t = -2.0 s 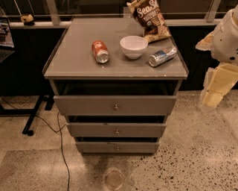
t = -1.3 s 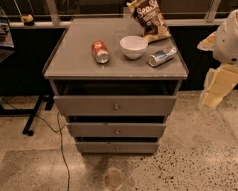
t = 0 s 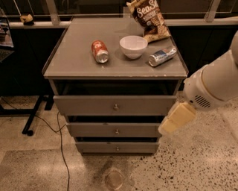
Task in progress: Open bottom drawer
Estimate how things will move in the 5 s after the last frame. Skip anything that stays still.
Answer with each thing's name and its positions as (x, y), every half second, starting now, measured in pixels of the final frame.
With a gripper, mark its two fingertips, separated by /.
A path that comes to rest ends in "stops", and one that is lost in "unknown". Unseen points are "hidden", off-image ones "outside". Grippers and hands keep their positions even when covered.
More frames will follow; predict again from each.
robot gripper with yellow fingers: (161, 132)/(184, 81) (158, 135)/(178, 88) (154, 139)/(177, 98) (148, 144)/(173, 112) (144, 148)/(168, 122) (139, 152)/(164, 133) (139, 154)/(167, 138) (142, 158)/(170, 136) (144, 162)/(172, 134) (143, 165)/(170, 136) (141, 166)/(168, 141)

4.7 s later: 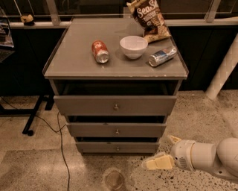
robot gripper with yellow fingers: (143, 165)/(169, 137) (140, 166)/(167, 144) (137, 167)/(166, 151) (135, 167)/(163, 153) (133, 168)/(160, 154) (131, 167)/(156, 154) (128, 166)/(154, 155) (127, 166)/(152, 155) (126, 165)/(151, 154) (125, 165)/(149, 156) (125, 163)/(147, 158)

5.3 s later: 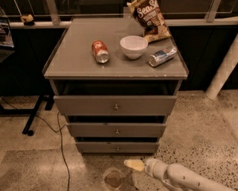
robot gripper with yellow fingers: (125, 163)/(146, 157) (124, 159)/(146, 155) (125, 158)/(144, 154) (128, 158)/(141, 155) (131, 157)/(138, 155) (132, 156)/(135, 154) (131, 154)/(132, 152) (130, 153)/(132, 150) (130, 151)/(132, 149) (131, 149)/(133, 147) (133, 147)/(135, 144)

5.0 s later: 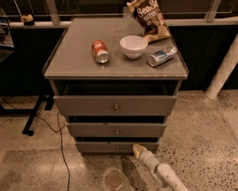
robot gripper with yellow fingers: (133, 147)/(135, 144) (134, 145)/(136, 143) (136, 143)/(138, 140) (139, 140)/(142, 138) (139, 140)/(142, 138) (139, 140)/(142, 138) (139, 141)/(142, 138) (139, 141)/(142, 139) stops

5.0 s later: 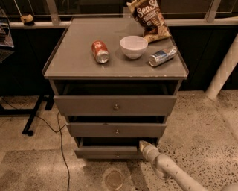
robot gripper with yellow fingers: (140, 143)/(142, 141) (140, 144)/(141, 142) (140, 145)/(142, 143) (141, 147)/(143, 145) (142, 149)/(144, 147) (144, 152)/(145, 149) (143, 152)/(145, 149) (141, 150)/(143, 148) (139, 149)/(141, 146) stops

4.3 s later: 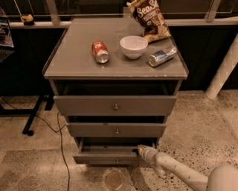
robot gripper with yellow fingers: (138, 148)/(140, 145) (138, 149)/(140, 147) (138, 151)/(140, 148) (138, 151)/(140, 149) (141, 153)/(142, 151) (143, 155)/(144, 152) (142, 154)/(144, 151) (141, 153)/(143, 151) (141, 153)/(142, 151) (141, 155)/(142, 152) (142, 158)/(143, 155)

